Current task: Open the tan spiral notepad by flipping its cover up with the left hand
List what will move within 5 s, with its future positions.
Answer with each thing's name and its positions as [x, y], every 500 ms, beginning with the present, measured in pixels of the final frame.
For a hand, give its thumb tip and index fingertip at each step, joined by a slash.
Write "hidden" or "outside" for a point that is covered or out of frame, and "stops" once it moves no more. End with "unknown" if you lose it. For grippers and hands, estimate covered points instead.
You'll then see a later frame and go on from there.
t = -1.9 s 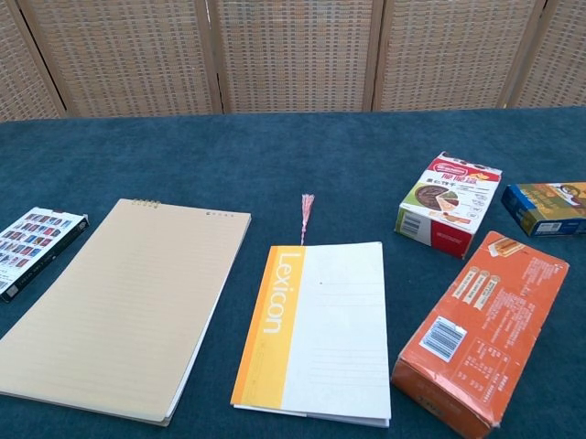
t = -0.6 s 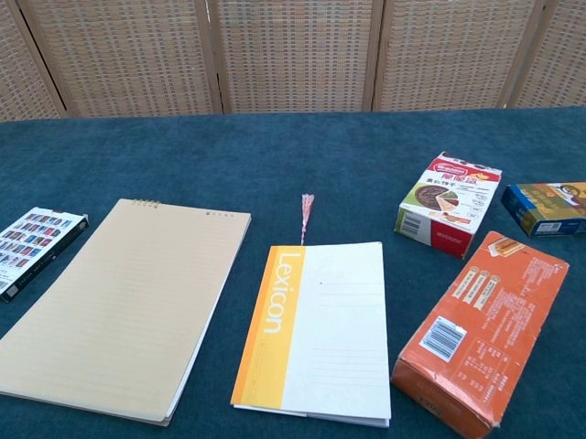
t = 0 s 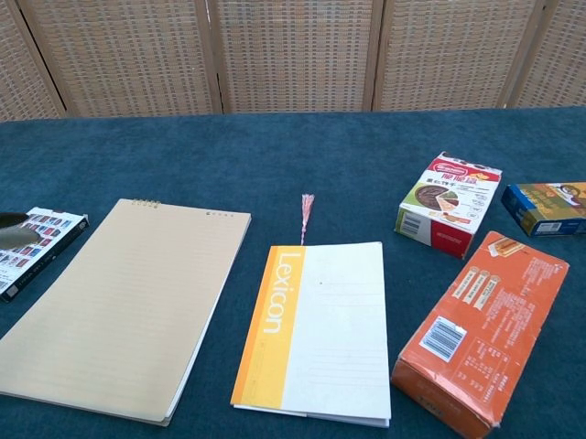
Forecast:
tan spiral notepad: [125, 310] [125, 310] [125, 310] [126, 309] [129, 304] [134, 298] [145, 284] [153, 271] [160, 257] [164, 249] [164, 244]
left five-fingered robot hand: [0, 361]/[40, 238] [11, 398]/[80, 283] [32, 408]/[104, 303] [54, 406]/[125, 307] [69, 399]/[137, 306] [80, 391]/[146, 305] [90, 363]/[150, 289] [97, 334]/[154, 269] [101, 301]/[154, 240] [105, 279]/[151, 232] [107, 257]/[134, 247]

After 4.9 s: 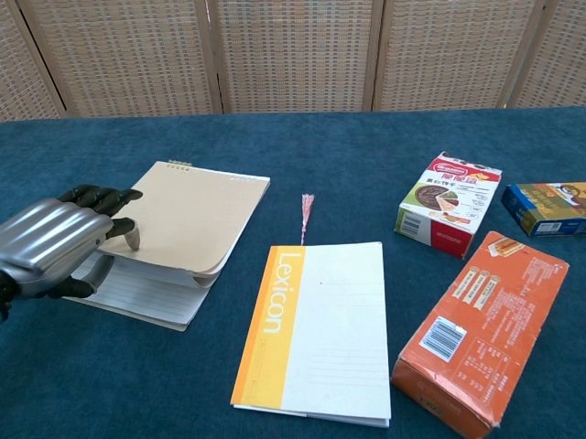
tan spiral notepad: [165, 244] [162, 245] [144, 262] [115, 293] [88, 326] [75, 348] [69, 359] [70, 353] [77, 335] [86, 305] [91, 284]
left five-fingered robot hand: [109, 258]/[136, 248] [98, 252]/[126, 244] [74, 265]/[108, 253] [38, 291]/[74, 279] [0, 332]/[28, 317] [0, 361]/[0, 344] [0, 370]/[0, 352] outside [0, 247]/[24, 232] [45, 149]/[68, 156] [76, 119]/[93, 120]

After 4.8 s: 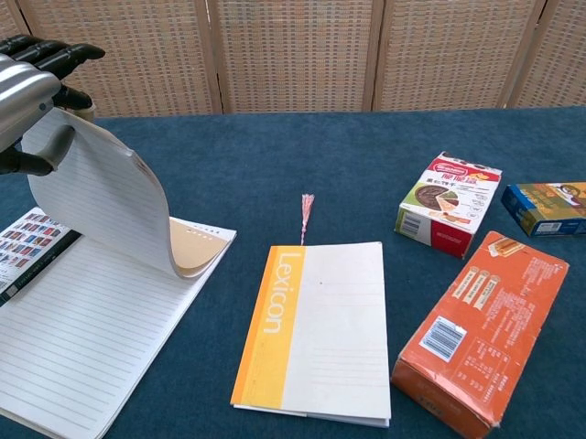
tan spiral notepad: [90, 289] [93, 275] [97, 268] [105, 263] [112, 259] [117, 258] [120, 261] [128, 272] [133, 274] stops
left five-fingered robot hand: [69, 128]/[88, 129] [88, 105]/[101, 107] [103, 98]/[113, 96] [135, 89]/[145, 86] [161, 80]/[170, 77] [173, 76]/[183, 72] [181, 80]/[192, 72] [188, 93]/[205, 64] [195, 108]/[214, 53] [181, 130]/[198, 45] [81, 193]/[93, 72]

